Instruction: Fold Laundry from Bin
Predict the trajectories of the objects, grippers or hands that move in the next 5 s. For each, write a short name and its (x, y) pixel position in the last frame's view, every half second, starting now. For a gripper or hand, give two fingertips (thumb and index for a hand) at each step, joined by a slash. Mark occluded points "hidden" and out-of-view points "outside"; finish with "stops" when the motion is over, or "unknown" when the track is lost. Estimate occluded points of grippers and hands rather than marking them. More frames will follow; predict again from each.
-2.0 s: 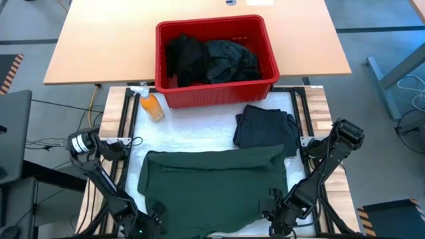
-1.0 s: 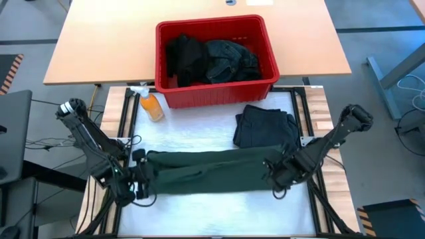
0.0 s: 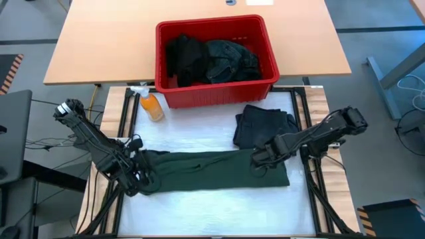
dark green button-up shirt: (213, 170) (213, 170) (213, 170) (213, 170) (213, 170) (215, 171) (214, 172) (221, 176) (212, 176) (205, 177) (201, 178)
robot's left gripper: (157, 158)/(157, 161) (167, 166)/(168, 171) (197, 163)/(198, 171) (212, 164)/(213, 172) (213, 162)/(215, 170) (210, 162)/(212, 170) (223, 168)/(225, 175) (244, 187)/(243, 195) (223, 163)/(222, 172) (176, 129)/(177, 139) (166, 126)/(168, 137)
robot's right gripper: (269, 149)/(272, 144) (266, 167)/(271, 162) (278, 182)/(288, 178) (271, 164)/(281, 163) (276, 167)/(285, 166) (278, 172)/(280, 172) (270, 168)/(271, 168) (261, 160)/(261, 159) (255, 165)/(256, 164) (200, 166)/(200, 166) (180, 172)/(184, 168)

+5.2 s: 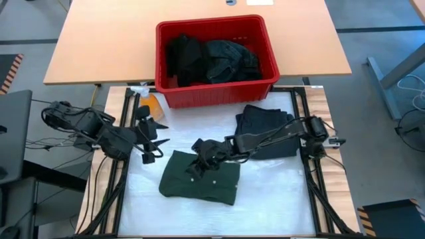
dark green button-up shirt: (200, 178) (200, 178) (200, 178) (198, 177) (199, 175) (203, 173) (205, 163) (204, 123) (210, 149) (214, 167) (215, 172)
robot's left gripper: (170, 129)/(171, 140) (192, 167)/(191, 175) (184, 158)/(185, 165) (185, 152)/(187, 159) (187, 149)/(188, 157) (192, 161)/(191, 169) (189, 157)/(187, 166) (183, 150)/(182, 159) (184, 151)/(184, 160) (188, 153)/(188, 161) (202, 176)/(199, 184)
robot's right gripper: (185, 170)/(190, 165) (238, 175)/(245, 173) (234, 182)/(240, 182) (229, 182)/(236, 181) (226, 178)/(227, 177) (222, 172)/(222, 171) (219, 145)/(219, 144) (215, 108)/(215, 107) (214, 171)/(214, 170) (232, 201)/(230, 187) (232, 229)/(241, 218)

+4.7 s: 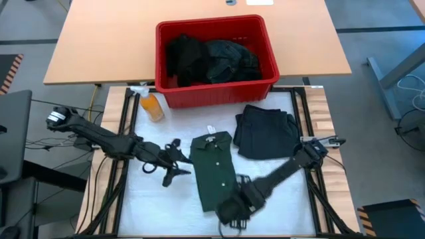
dark green button-up shirt: (215, 172) (215, 172) (215, 172) (215, 172) (216, 172) (214, 170) (207, 161) (204, 156) (201, 159) stops
robot's left gripper: (193, 165)/(192, 173) (203, 173)/(204, 179) (208, 175)/(205, 182) (206, 183)/(202, 191) (204, 179)/(198, 190) (209, 194)/(202, 205) (206, 190)/(201, 201) (195, 177)/(190, 187) (183, 179)/(179, 189) (176, 173)/(179, 184) (171, 186)/(179, 189)
robot's right gripper: (237, 211)/(239, 197) (234, 227)/(245, 224) (227, 226)/(235, 218) (242, 207)/(240, 194) (236, 209)/(233, 197) (233, 203)/(231, 191) (218, 191)/(218, 179) (206, 197)/(205, 184) (212, 183)/(213, 171) (214, 144)/(220, 138) (209, 138)/(215, 132)

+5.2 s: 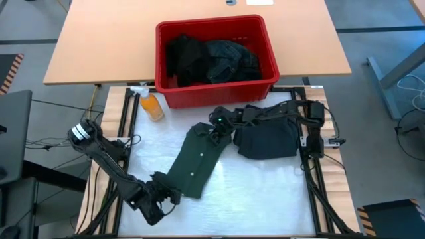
dark green button-up shirt: (199, 160) (195, 160) (196, 163) (196, 165) (194, 166) (193, 167) (199, 158) (207, 148) (214, 143) (214, 143) (218, 122)
robot's left gripper: (173, 189)/(181, 191) (165, 179)/(174, 182) (155, 170)/(164, 174) (158, 174)/(167, 176) (162, 171)/(171, 172) (163, 168)/(170, 168) (177, 166)/(177, 166) (195, 149)/(195, 149) (202, 149)/(202, 149) (206, 141)/(206, 141) (214, 106)/(214, 106)
robot's right gripper: (207, 139)/(213, 131) (209, 151)/(215, 144) (212, 143)/(220, 136) (213, 141)/(222, 135) (215, 150)/(224, 145) (208, 155)/(215, 152) (203, 151)/(203, 151) (222, 127)/(222, 127) (231, 127)/(233, 126) (246, 134)/(248, 132) (248, 165)/(248, 164)

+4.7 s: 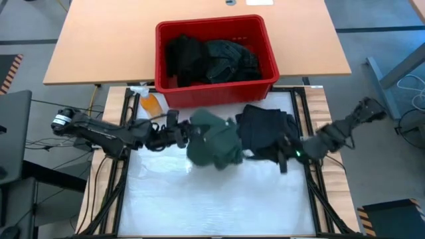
dark green button-up shirt: (214, 139) (220, 111) (240, 121) (251, 123) (268, 124) (269, 117) (265, 118) (261, 124) (262, 128) stops
robot's left gripper: (209, 125)/(209, 125) (222, 101)/(222, 101) (229, 108)/(229, 108) (241, 121)/(241, 121) (251, 130)/(251, 130) (250, 126)/(250, 126) (247, 125)/(247, 125) (239, 134)/(239, 134) stops
robot's right gripper: (255, 152)/(256, 150) (233, 164)/(233, 164) (210, 151)/(210, 151) (250, 122)/(250, 122) (270, 112)/(270, 112) (278, 103)/(278, 103) (273, 107)/(273, 107) (286, 98)/(286, 98) (268, 112)/(268, 112) (276, 119)/(276, 119) (274, 120)/(274, 120)

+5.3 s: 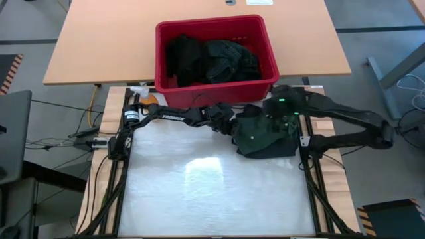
blue denim jeans: (230, 62) (230, 62) (230, 62) (230, 62) (230, 62) (230, 62) (230, 62) (230, 62) (230, 62) (230, 62) (225, 45)
human hand: outside outside outside outside outside outside outside outside (247, 193)/(263, 181) (250, 193)/(259, 184) (256, 197)/(267, 188)
robot's left gripper: (239, 133)/(240, 133) (239, 137)/(240, 137) (243, 135)/(243, 135) (234, 137)/(237, 137) (221, 131)/(227, 135) (204, 116)/(210, 122) (194, 98)/(198, 107) (188, 80)/(193, 87) (182, 72)/(189, 77) (181, 74)/(188, 78) (185, 78)/(191, 83)
robot's right gripper: (259, 112)/(259, 112) (268, 114)/(268, 114) (290, 105)/(290, 104) (276, 111)/(276, 111) (261, 127)/(261, 127) (247, 143)/(247, 142) (233, 119)/(233, 118) (234, 56)/(236, 54) (229, 47)/(237, 40) (231, 65)/(237, 58) (228, 35)/(229, 34)

